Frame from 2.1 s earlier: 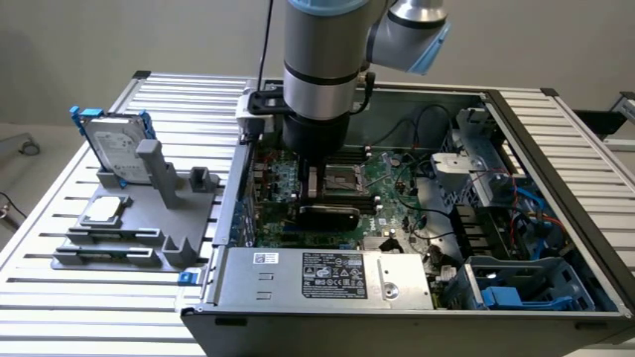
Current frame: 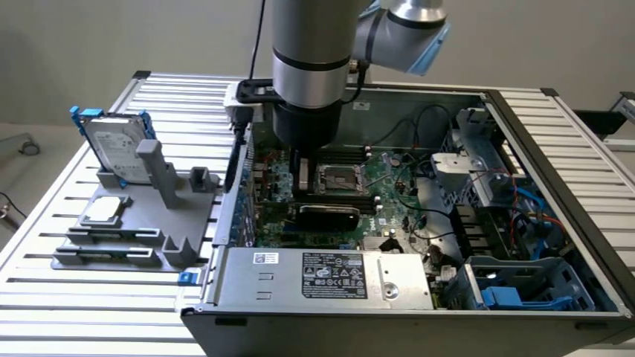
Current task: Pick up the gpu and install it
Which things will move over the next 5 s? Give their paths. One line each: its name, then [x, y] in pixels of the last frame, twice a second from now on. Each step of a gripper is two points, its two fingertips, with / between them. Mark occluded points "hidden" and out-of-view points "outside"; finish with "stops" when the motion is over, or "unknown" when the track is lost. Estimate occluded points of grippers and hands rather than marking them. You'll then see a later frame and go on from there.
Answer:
gripper: [298, 194]/[298, 194] [289, 194]/[289, 195] [284, 195]/[284, 196] [282, 195]/[282, 195] [280, 194]/[280, 194] [279, 193]/[279, 193] [275, 192]/[275, 192] [270, 192]/[270, 192] [266, 192]/[266, 192] stops

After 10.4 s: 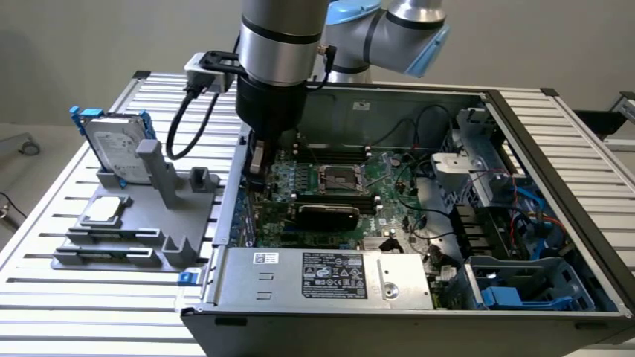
gripper: [257, 188]/[257, 189] [257, 188]/[257, 188] [257, 188]/[257, 189] [257, 189]/[257, 189] [257, 189]/[256, 189] [257, 188]/[256, 188] [260, 184]/[260, 184] [269, 184]/[269, 185] [279, 185]/[279, 185] [289, 185]/[289, 186] [299, 186]/[299, 186]

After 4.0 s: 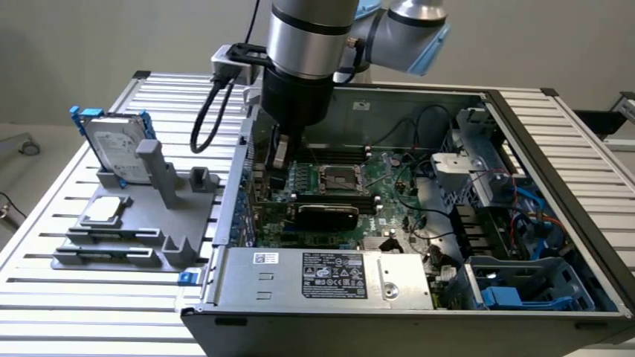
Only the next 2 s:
gripper: [279, 185]/[279, 185] [289, 185]/[289, 186] [299, 186]/[299, 186] [309, 186]/[309, 186] [310, 186]/[310, 186]

